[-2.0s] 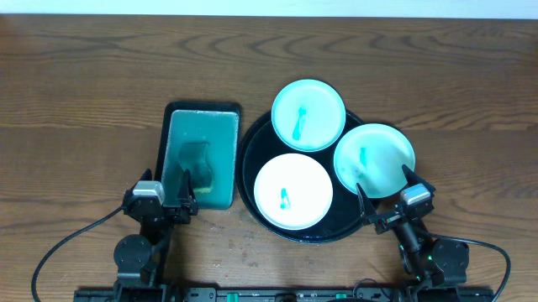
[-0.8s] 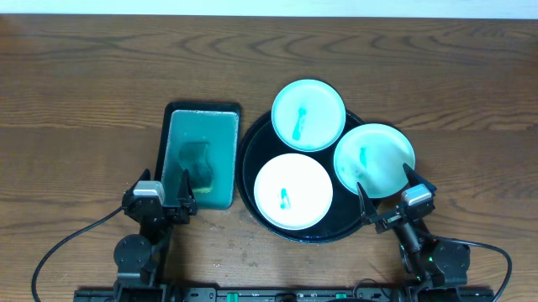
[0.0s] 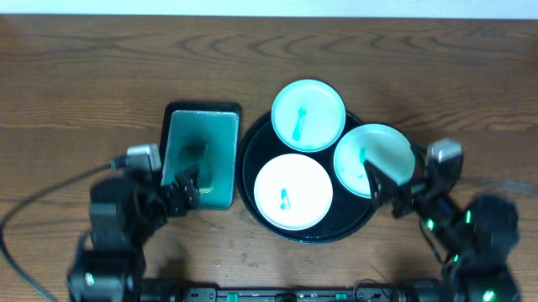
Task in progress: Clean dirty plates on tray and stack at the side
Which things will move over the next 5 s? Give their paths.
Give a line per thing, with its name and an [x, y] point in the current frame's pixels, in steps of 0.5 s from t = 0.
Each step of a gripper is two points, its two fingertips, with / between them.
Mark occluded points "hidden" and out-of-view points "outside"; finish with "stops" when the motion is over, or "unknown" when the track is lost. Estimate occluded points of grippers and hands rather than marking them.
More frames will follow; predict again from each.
green and yellow sponge: [196, 167] [196, 167] [196, 167] [196, 167] [196, 167] [196, 168] [194, 167] [191, 162] [226, 163] [277, 175] [272, 184]
robot's left gripper: [161, 172]/[195, 168] [165, 177]/[199, 168] [162, 180]/[197, 170] [159, 174]/[193, 165] [164, 169]/[195, 160] [189, 172]/[205, 168] [193, 176]/[195, 175] [187, 156]/[189, 155] [215, 166]/[217, 166] [285, 177]/[287, 177] [281, 190]/[283, 190]
robot's right gripper: [366, 159]/[408, 145] [340, 140]/[371, 137] [318, 183]/[337, 182] [327, 191]/[336, 192] [326, 187]/[326, 187] stops

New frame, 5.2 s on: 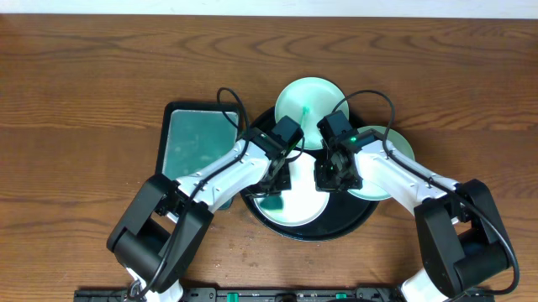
white plate: [291, 188] [289, 187] [288, 186] [288, 186] [288, 186] [264, 164] [226, 126] [204, 111] [201, 100] [205, 92] [216, 102]
green and yellow sponge: [271, 187] [250, 174] [211, 154] [211, 155] [207, 158] [191, 157] [187, 158] stops
robot's left gripper: [266, 191]/[268, 191] [247, 185]/[249, 185] [194, 150]/[196, 150] [199, 158]/[201, 157] [213, 161]/[215, 161] [173, 153]/[188, 149] [157, 157]/[188, 148] [134, 163]/[172, 150] stops
robot's right gripper: [326, 186]/[326, 186] [324, 185]/[324, 185] [324, 185]/[324, 185] [324, 185]/[324, 185] [324, 185]/[324, 185] [323, 165]/[323, 165] [283, 106]/[283, 106] [232, 96]/[232, 96] [225, 89]/[225, 89] [230, 86]/[230, 86] [230, 86]/[230, 86]

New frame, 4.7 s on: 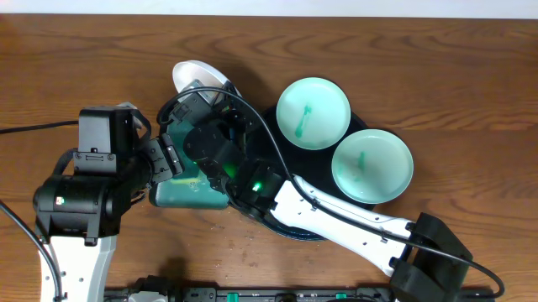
white plate: [207, 91] [221, 108] [267, 124] [358, 138] [444, 152] stops
mint green plate: [372, 166] [372, 166] [372, 166] [372, 166] [372, 166] [370, 165] [364, 161] [325, 165] [312, 185] [309, 189] [309, 189]
mint green plate: [314, 113] [314, 113] [314, 113] [314, 113] [314, 113] [314, 113] [309, 112] [302, 110] stops
robot's left gripper: [134, 165]/[172, 151] [134, 165]/[172, 151] [133, 165]/[172, 151] [133, 165]/[172, 151] [133, 165]/[172, 151] [133, 165]/[172, 151] [133, 165]/[172, 151] [133, 165]/[172, 151] [140, 158]/[178, 145] [174, 165]/[196, 159] [176, 161]/[190, 157]
robot's right gripper: [230, 85]/[230, 85] [243, 94]/[243, 94] [303, 84]/[303, 84] [488, 134]/[488, 134] [463, 173]/[470, 183] [407, 142]/[431, 154] [405, 170]/[405, 170] [360, 167]/[360, 167] [341, 187]/[348, 187] [348, 169]/[356, 168] [351, 174]/[358, 174]

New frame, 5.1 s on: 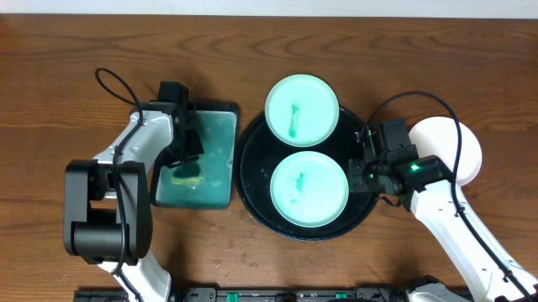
mint green plate: [309, 189] [309, 189] [309, 189] [307, 188] [305, 187] [305, 187] [304, 188] [305, 188] [306, 188] [305, 188] [294, 187]
green and yellow sponge: [187, 160] [189, 158] [195, 165] [196, 162] [241, 160] [278, 167] [288, 178] [294, 181] [299, 180] [288, 181] [269, 180]
robot's left gripper: [180, 161]/[190, 159] [185, 164]/[187, 163] [192, 154]/[194, 154] [194, 171]/[196, 171] [231, 153]/[233, 152] [312, 176]/[314, 176] [298, 185]/[300, 185] [275, 181]/[277, 181] [304, 181]/[306, 181] [289, 184]/[291, 184] [255, 181]/[257, 181]
robot's right gripper: [352, 174]/[358, 174] [363, 176]/[368, 177] [340, 185]/[346, 185] [340, 183]/[340, 183] [340, 182]/[340, 182] [340, 183]/[340, 183] [340, 184]/[340, 184] [340, 184]/[340, 184] [341, 185]/[341, 185] [341, 185]/[341, 185] [332, 187]/[332, 187]

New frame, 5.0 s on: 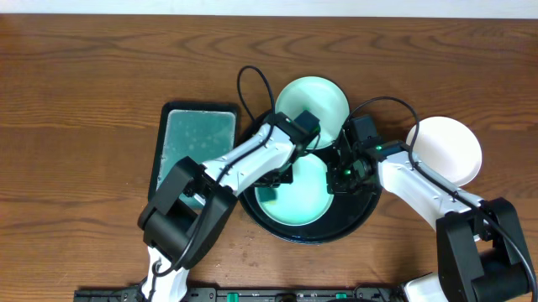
mint green plate: [294, 187] [300, 190] [308, 190] [266, 165] [224, 139] [198, 116] [191, 96] [193, 87] [196, 84] [230, 99] [302, 87]
mint green plate: [312, 112] [310, 114] [296, 117] stops
green and yellow sponge: [269, 180] [230, 157] [192, 166] stops
robot's left gripper: [255, 181]/[257, 181] [217, 151]/[219, 151] [179, 159]/[197, 154] [157, 151]/[190, 139] [145, 151]/[182, 138] stops
robot's right gripper: [332, 187]/[332, 187] [337, 186]/[337, 186] [343, 185]/[343, 185] [348, 147]/[348, 147] [258, 102]/[258, 102] [234, 98]/[234, 98] [228, 80]/[228, 80] [227, 74]/[227, 74] [228, 73]/[228, 73] [269, 88]/[269, 88] [353, 82]/[353, 82]

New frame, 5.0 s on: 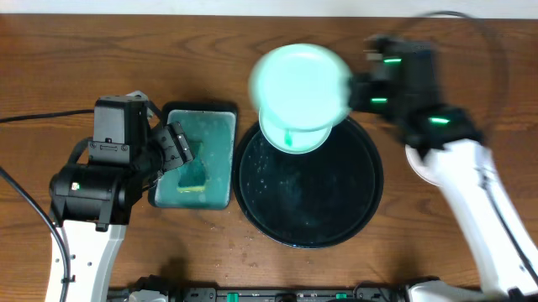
mint green plate: [302, 87] [447, 134] [446, 151] stops
mint green plate: [296, 117] [296, 117] [296, 117] [296, 117] [296, 117] [302, 139] [310, 166] [310, 174] stops
robot's left gripper: [145, 151]/[182, 138] [145, 151]/[182, 138] [145, 151]/[182, 138] [145, 152]/[182, 138] [145, 151]/[182, 138] [145, 151]/[182, 138] [145, 151]/[182, 138] [142, 152]/[185, 136] [170, 170]/[195, 162] [191, 169]/[192, 168] [185, 158]/[187, 157]
robot's right gripper: [353, 82]/[353, 82] [487, 155]/[487, 155] [451, 110]/[461, 120] [324, 93]/[342, 91] [329, 119]/[334, 119] [339, 141]/[339, 141] [349, 172]/[350, 172] [337, 155]/[347, 156] [347, 148]/[359, 148] [351, 162]/[364, 162] [346, 164]/[357, 165]

